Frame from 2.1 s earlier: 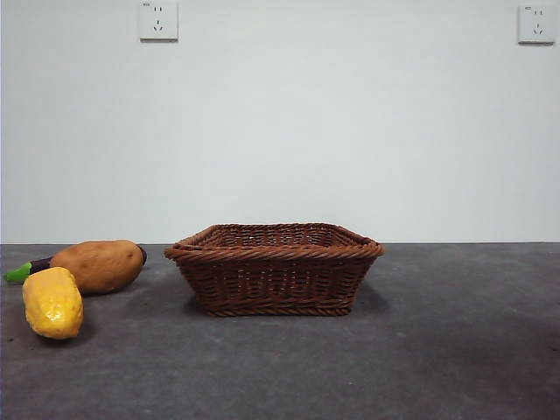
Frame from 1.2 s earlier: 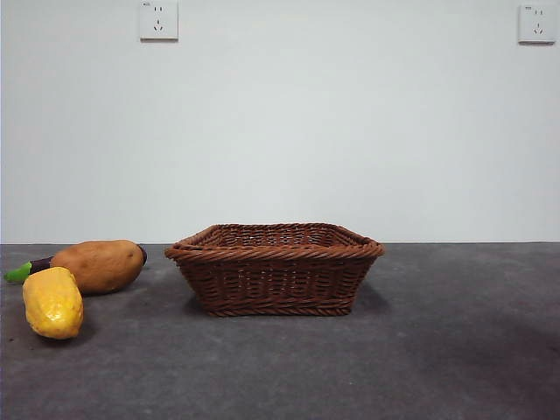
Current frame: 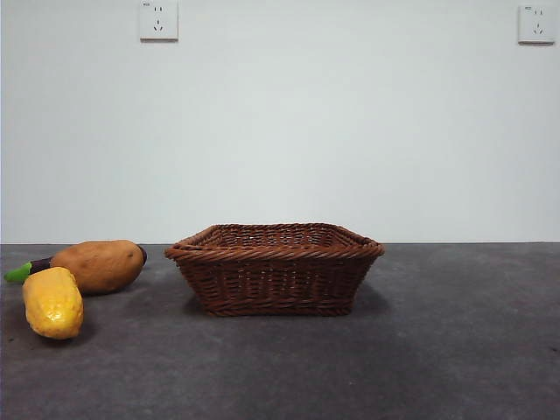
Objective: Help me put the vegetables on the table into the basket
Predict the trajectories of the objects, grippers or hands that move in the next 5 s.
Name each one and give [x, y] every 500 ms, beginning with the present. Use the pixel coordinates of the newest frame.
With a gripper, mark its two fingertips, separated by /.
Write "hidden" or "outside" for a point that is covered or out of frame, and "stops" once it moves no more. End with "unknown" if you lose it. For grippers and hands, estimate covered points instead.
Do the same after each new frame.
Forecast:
brown wicker basket: [275, 268] [275, 268] [275, 268] [275, 268] [275, 268] [275, 268] [286, 243] [335, 122] [369, 48] [371, 40] [373, 39]
yellow corn cob: [53, 303] [53, 303] [53, 303] [53, 303] [53, 303] [53, 303] [53, 303] [53, 303] [53, 303] [52, 303] [53, 275]
left gripper: outside outside outside outside outside outside outside [16, 45]/[0, 70] [71, 189]/[1, 216] [106, 288]/[7, 310] [88, 278]/[26, 280]
right gripper: outside outside outside outside [339, 126]/[400, 160] [317, 235]/[369, 248] [342, 225]/[351, 226] [361, 94]/[371, 95] [392, 15]/[402, 15] [396, 5]/[407, 5] [396, 5]/[407, 5]

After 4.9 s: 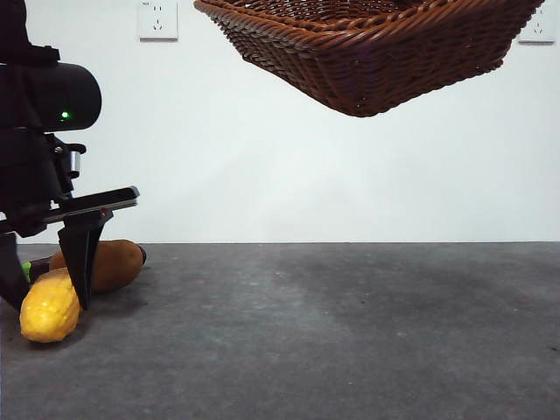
brown wicker basket: [371, 39] [379, 45] [360, 190] [300, 188] [305, 194] [337, 151] [391, 44] [420, 13] [425, 19] [428, 36] [396, 140]
yellow corn cob: [52, 305] [59, 162] hidden [239, 130] [275, 168] [293, 181] hidden [411, 4] [414, 7] [416, 22] [391, 124]
brown potato: [96, 267] [96, 267] [96, 267] [96, 267] [96, 267] [96, 267] [96, 267] [96, 267] [96, 267] [91, 259] [116, 43]
left gripper: [86, 309]/[24, 312] [95, 160]/[37, 156] outside [282, 118]/[219, 129] [308, 75]/[225, 135] [225, 66]/[155, 116] [147, 160]/[105, 166] [118, 238]/[87, 229] [116, 270]/[91, 259] [112, 261]/[84, 250] [139, 34]/[98, 37]
right gripper: [396, 3]/[406, 3] [398, 13]/[408, 13] [376, 151]/[387, 149] [329, 147]/[341, 145] [332, 148]/[345, 147] [338, 150]/[350, 148] outside outside outside outside [415, 90]/[427, 89]

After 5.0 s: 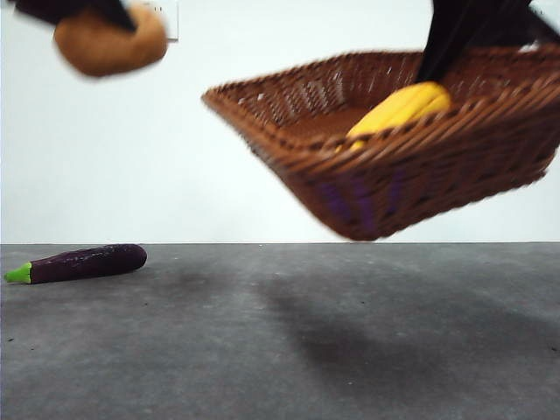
brown wicker basket: [397, 138] [371, 170] [356, 171] [354, 167] [371, 72] [388, 57] [395, 58] [395, 68] [387, 120] [354, 127] [346, 134]
yellow corn cob: [393, 123] [359, 158] [338, 154] [337, 149] [359, 52] [391, 35] [401, 37] [403, 47] [399, 97] [361, 108] [364, 116]
brown potato: [110, 39] [239, 120] [281, 133] [267, 130] [280, 31] hidden hidden hidden [316, 93] [277, 87] [262, 94]
purple eggplant: [78, 264] [78, 264] [78, 264] [78, 264] [78, 264] [78, 264] [78, 264] [80, 243] [82, 93] hidden hidden
left gripper: [133, 31]/[92, 33] [268, 118]/[226, 115] [324, 129]/[260, 127] [159, 52]/[106, 51] [111, 161]/[70, 153] [126, 232]/[93, 225] [121, 266]/[103, 260] [110, 251]/[98, 243] [112, 105]/[95, 96] outside [306, 96]/[284, 94]
right gripper: [417, 88]/[429, 87] [382, 119]/[394, 117] [368, 123]/[381, 121] [367, 119]/[380, 117] outside outside outside outside [400, 82]/[413, 81] [380, 80]/[393, 80] [375, 86]/[388, 86]

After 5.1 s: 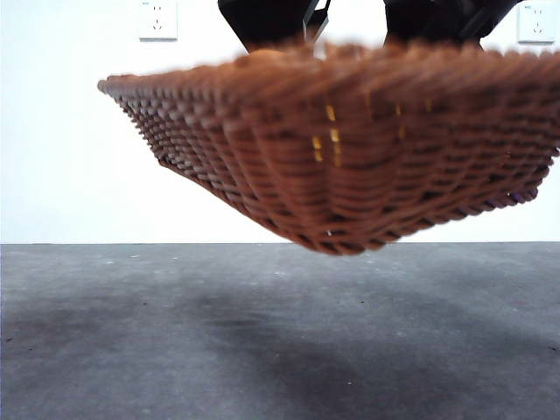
brown wicker basket: [348, 138] [339, 134] [349, 145] [436, 176] [466, 264] [466, 278] stops
yellow corn cob: [372, 120] [364, 118] [377, 131] [454, 169] [487, 259] hidden hidden hidden hidden hidden hidden
brown potato: [263, 97] [258, 94] [270, 108] [372, 160] [412, 247] [416, 255] stops
purple eggplant: hidden hidden [299, 110] [391, 157] [428, 244] [431, 259] stops
left gripper: [306, 96]/[284, 94] [284, 79]/[255, 77] outside outside outside outside outside outside outside outside outside
right gripper: [376, 89]/[389, 89] [367, 88]/[379, 88] [364, 103]/[376, 102] [458, 143]/[468, 143] [490, 236]/[500, 236] [489, 249]/[514, 254] [482, 142]/[533, 156] [490, 0]/[537, 13] outside outside outside

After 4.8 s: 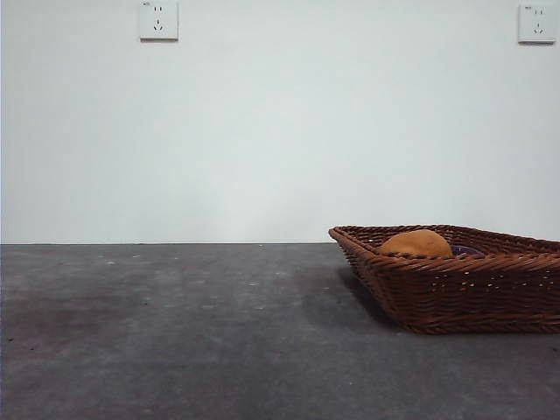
right gripper: outside [557, 68]/[558, 92] [541, 52]/[558, 78] [538, 48]/[558, 74] [538, 48]/[558, 74] outside outside outside outside outside outside

